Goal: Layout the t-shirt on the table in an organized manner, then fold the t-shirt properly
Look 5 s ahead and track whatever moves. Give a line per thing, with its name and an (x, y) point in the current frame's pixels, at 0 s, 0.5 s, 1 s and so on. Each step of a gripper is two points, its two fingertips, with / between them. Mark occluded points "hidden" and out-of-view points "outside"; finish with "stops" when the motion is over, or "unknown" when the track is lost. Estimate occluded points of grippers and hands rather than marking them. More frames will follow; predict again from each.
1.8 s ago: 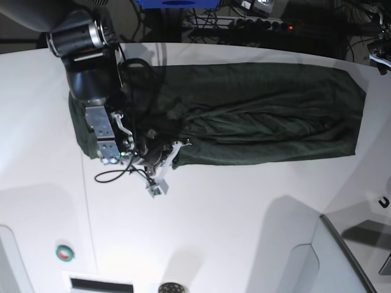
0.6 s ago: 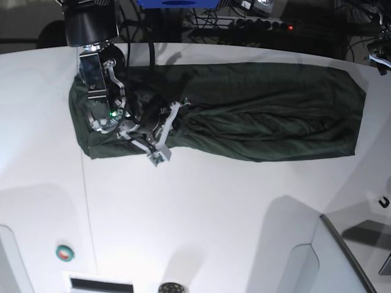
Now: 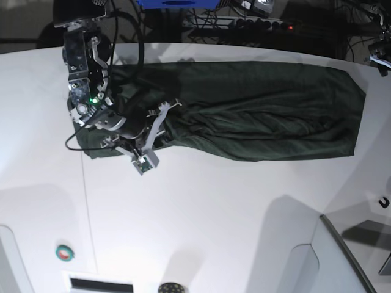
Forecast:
dark green t-shirt: (218, 110) (218, 110) (218, 114) (215, 115) stops
robot's left gripper: outside/(383, 73) outside/(382, 96) (362, 94)/(362, 94) (375, 112)/(375, 112) outside outside outside outside outside outside outside
robot's right gripper: (175, 141)/(168, 145) (117, 155)/(116, 155) (106, 160)/(105, 160) (103, 166)/(101, 166) (183, 131)/(166, 141) (204, 127)/(185, 140) (192, 136)/(185, 141) (187, 139)/(186, 140) (178, 130)/(177, 131) (176, 110)/(174, 112) (119, 148)/(118, 149)

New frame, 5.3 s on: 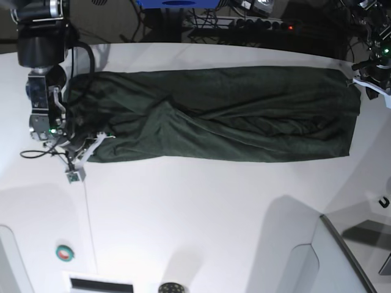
dark green t-shirt: (213, 114) (213, 114) (213, 114) (213, 114) (213, 114) (213, 114) (213, 114) (212, 114) (211, 114) (209, 111) (198, 110)
robot's left gripper: (371, 98)/(371, 98) (374, 101)/(373, 101) (390, 99)/(383, 103) (367, 118)/(347, 125) (361, 108)/(343, 115) (365, 112)/(347, 119) (351, 121)/(333, 129) (343, 123)/(325, 131) (327, 123)/(320, 126) (328, 121)/(326, 121) (322, 126)/(319, 126)
robot's right gripper: (100, 155)/(100, 155) (97, 157)/(96, 157) (92, 173)/(92, 173) (107, 134)/(107, 134) (106, 132)/(106, 132) (106, 131)/(106, 132) (106, 131)/(106, 131) (106, 131)/(106, 131) (106, 131)/(106, 131) (107, 129)/(107, 129) (107, 126)/(107, 127)

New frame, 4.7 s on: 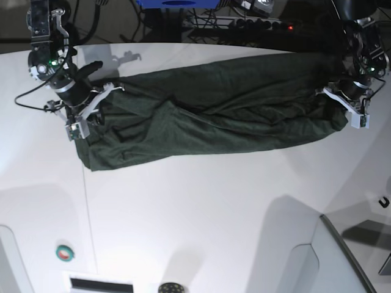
dark green t-shirt: (208, 109) (191, 112) (183, 113) (177, 114) (175, 114) (174, 114) stops
robot's left gripper: (331, 114)/(328, 115) (285, 127)/(282, 126) (231, 126)/(228, 125) (217, 124)/(214, 122) (208, 120)/(205, 118) (200, 121)/(183, 108) (224, 147)/(198, 130) (386, 65)/(386, 65) (384, 52)/(384, 52) (380, 49)/(380, 49) (376, 45)/(376, 45)
robot's right gripper: (107, 125)/(107, 126) (107, 127)/(107, 127) (105, 127)/(105, 127) (105, 127)/(105, 127) (105, 127)/(105, 127) (106, 127)/(105, 127) (106, 129)/(106, 129) (235, 79)/(226, 93) (268, 98)/(257, 113) (247, 110)/(238, 121) (235, 104)/(235, 104)

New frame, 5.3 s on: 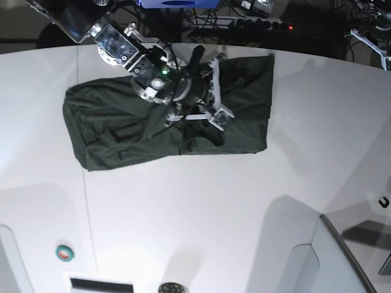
robot's left gripper: (376, 48)/(376, 48) (371, 56)/(371, 56) (370, 54)/(370, 54) (368, 52)/(368, 52) (369, 50)/(369, 50) stops
robot's right gripper: (224, 98)/(224, 99) (189, 90)/(188, 91) (180, 99)/(170, 107) (228, 114)/(227, 114) (178, 144)/(178, 144) (188, 153)/(177, 159) (181, 153)/(166, 161) (182, 149)/(179, 150) (178, 164)/(177, 164) (178, 153)/(161, 162) (220, 88)/(208, 98)

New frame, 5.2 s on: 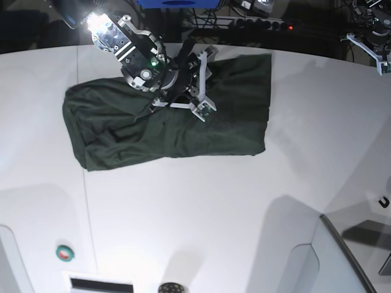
robot's right gripper: (214, 83)/(204, 93) (193, 82)/(192, 83) (189, 70)/(186, 73) (189, 121)/(170, 132) (188, 141)/(170, 149) (182, 142)/(181, 143) (182, 162)/(181, 162) (181, 148)/(167, 153) (183, 143)/(169, 148) (180, 141)/(179, 141) (179, 152)/(179, 152)

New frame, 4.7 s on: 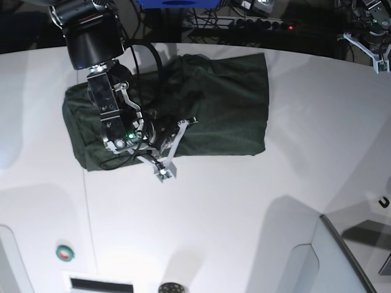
robot's left gripper: (367, 50)/(367, 50) (367, 48)/(367, 48) (367, 48)/(367, 48) (373, 55)/(373, 55) stops
robot's right gripper: (179, 140)/(179, 140) (179, 155)/(178, 156) (185, 153)/(171, 159) (178, 89)/(163, 95) (182, 78)/(168, 83) (187, 83)/(173, 87) (184, 85)/(182, 86) (184, 101)/(184, 101) (186, 127)/(186, 127) (218, 128)/(218, 128) (181, 97)/(180, 97)

